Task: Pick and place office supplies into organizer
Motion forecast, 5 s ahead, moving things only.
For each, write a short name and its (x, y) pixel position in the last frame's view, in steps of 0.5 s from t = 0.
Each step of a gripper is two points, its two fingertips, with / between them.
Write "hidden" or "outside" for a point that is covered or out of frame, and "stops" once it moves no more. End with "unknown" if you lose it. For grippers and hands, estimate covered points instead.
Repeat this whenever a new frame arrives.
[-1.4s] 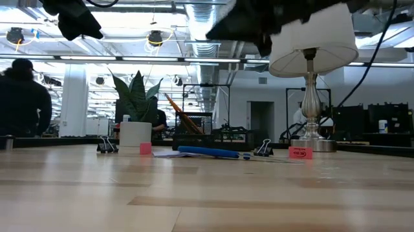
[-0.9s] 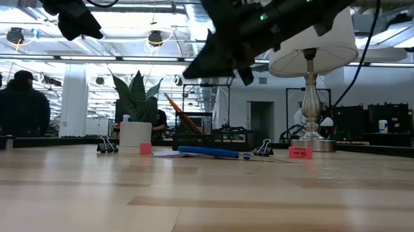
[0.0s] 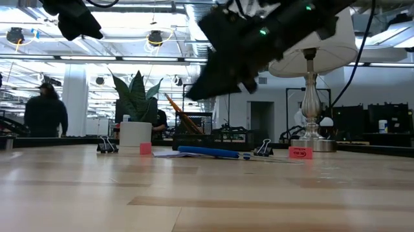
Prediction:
blue-handled scissors: (229, 155) (229, 155) (229, 155) (229, 155) (229, 155) (229, 155) (229, 155) (230, 155) (232, 155) (235, 153) (226, 128)
robot's right gripper: (188, 99)/(192, 101) (190, 107)/(194, 109) (197, 117)/(201, 118) (201, 121)/(204, 121) (197, 117)/(201, 118) (192, 135)/(200, 135) (194, 146)/(202, 144) (194, 158)/(200, 156) (195, 166)/(199, 165) (197, 162)/(198, 162) (203, 117)/(204, 117)

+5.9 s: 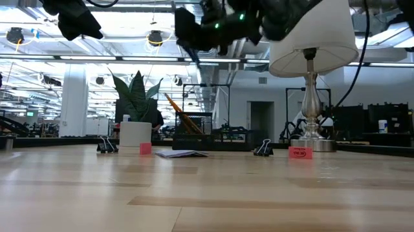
blue-handled scissors: (192, 55) (186, 81) (190, 92) (183, 106) (183, 116) stops
robot's right gripper: (178, 41)/(179, 42) (170, 59)/(171, 59) (174, 72)/(175, 72) (173, 76)/(176, 77) (170, 76)/(176, 76) (171, 45)/(180, 45) (204, 9)/(216, 6) outside outside (300, 42)/(299, 44) (316, 97)/(319, 97)

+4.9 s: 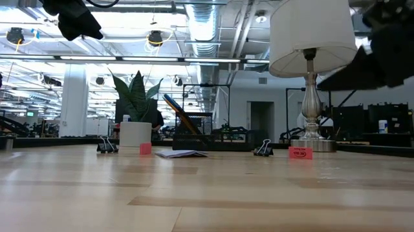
pink eraser with logo: (300, 153) (300, 153) (300, 153) (300, 153) (300, 153) (300, 153) (295, 150) (281, 134) (235, 102) (206, 83) (205, 76)
robot's right gripper: (318, 88)/(320, 89) (315, 132)/(319, 131) (309, 149)/(314, 146) (307, 158)/(315, 154) (296, 158)/(304, 155) (292, 162)/(298, 160) (294, 163)/(295, 162) (276, 137)/(276, 137) (228, 105)/(229, 105) (201, 86)/(201, 86) (200, 78)/(200, 78)

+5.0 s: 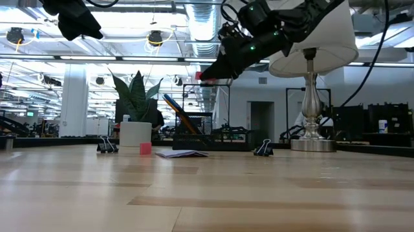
pink eraser with logo: (205, 76) (198, 83) (192, 97) (186, 115) (188, 116) (188, 116) (188, 116) (188, 116) (188, 117) hidden hidden
robot's right gripper: (200, 78)/(200, 78) (195, 73)/(195, 73) (183, 108)/(183, 108) (182, 116)/(182, 117) (183, 117)/(184, 118) stops

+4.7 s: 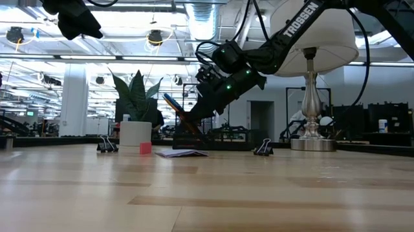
robot's left gripper: (101, 38)/(99, 31) (101, 38)/(99, 31) (101, 38)/(99, 31) (101, 38)/(99, 31) (102, 37)/(98, 32) (103, 37)/(99, 31) (103, 38)/(100, 32) (108, 52)/(105, 48) (109, 58)/(106, 54) (106, 73)/(104, 69) (96, 100)/(93, 97)
robot's right gripper: (185, 120)/(186, 121) (181, 104)/(182, 105) (203, 101)/(204, 102) (158, 16)/(160, 19) outside/(158, 0) (157, 0)/(158, 1) outside outside outside (159, 5)/(159, 5) outside

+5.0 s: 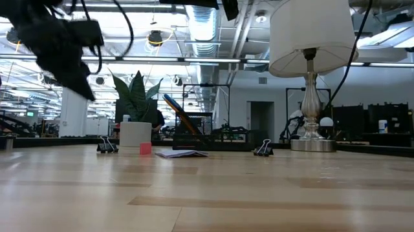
robot's left gripper: (96, 100)/(93, 97) (104, 51)/(104, 44) (106, 74)/(111, 67) (121, 98)/(128, 93) (136, 110)/(144, 107) (139, 121)/(146, 119) (132, 141)/(138, 141) (135, 154)/(141, 154) (140, 156)/(147, 157) (141, 158)/(149, 159) (138, 159)/(145, 160)
robot's right gripper: outside (186, 29)/(186, 29) (231, 37)/(231, 37) (243, 49)/(243, 49) (255, 55)/(255, 55) (267, 56)/(267, 55) stops

